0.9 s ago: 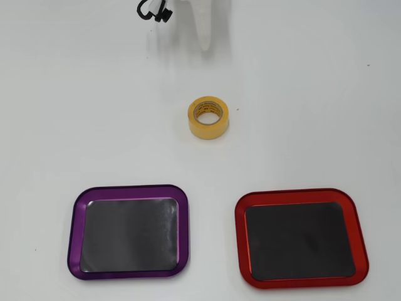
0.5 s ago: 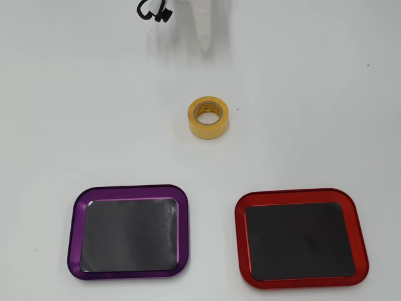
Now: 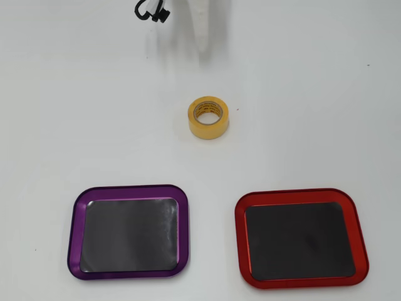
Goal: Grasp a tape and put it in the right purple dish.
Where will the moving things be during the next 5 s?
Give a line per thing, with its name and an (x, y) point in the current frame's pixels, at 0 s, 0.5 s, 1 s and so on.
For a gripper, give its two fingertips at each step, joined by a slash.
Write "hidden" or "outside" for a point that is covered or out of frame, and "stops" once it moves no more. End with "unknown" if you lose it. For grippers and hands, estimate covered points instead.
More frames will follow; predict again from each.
yellow tape roll: (208, 117) (208, 117) (208, 117) (209, 115) (211, 105) (212, 104) (209, 102) (209, 102) (209, 102) (204, 105) (198, 109)
gripper: (196, 49)/(196, 49) (172, 46)/(172, 46) (179, 31)/(182, 39) (201, 69)/(206, 84) (216, 87)/(223, 102) (215, 86)/(222, 101) (214, 74)/(221, 90) (197, 71)/(206, 97) (196, 58)/(204, 82) (212, 63)/(220, 81) (198, 67)/(203, 85)

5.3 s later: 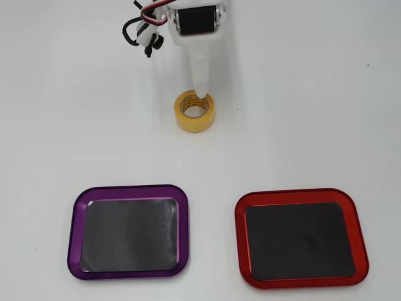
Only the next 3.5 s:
yellow tape roll: (194, 111) (190, 111) (186, 112) (182, 112) (144, 190) (121, 238) stops
gripper: (195, 69)/(200, 87) (197, 77)/(202, 95) (198, 94)/(200, 102) (180, 104)/(180, 104) (125, 190)/(125, 190) (124, 183)/(119, 201) (144, 79)/(139, 97) outside

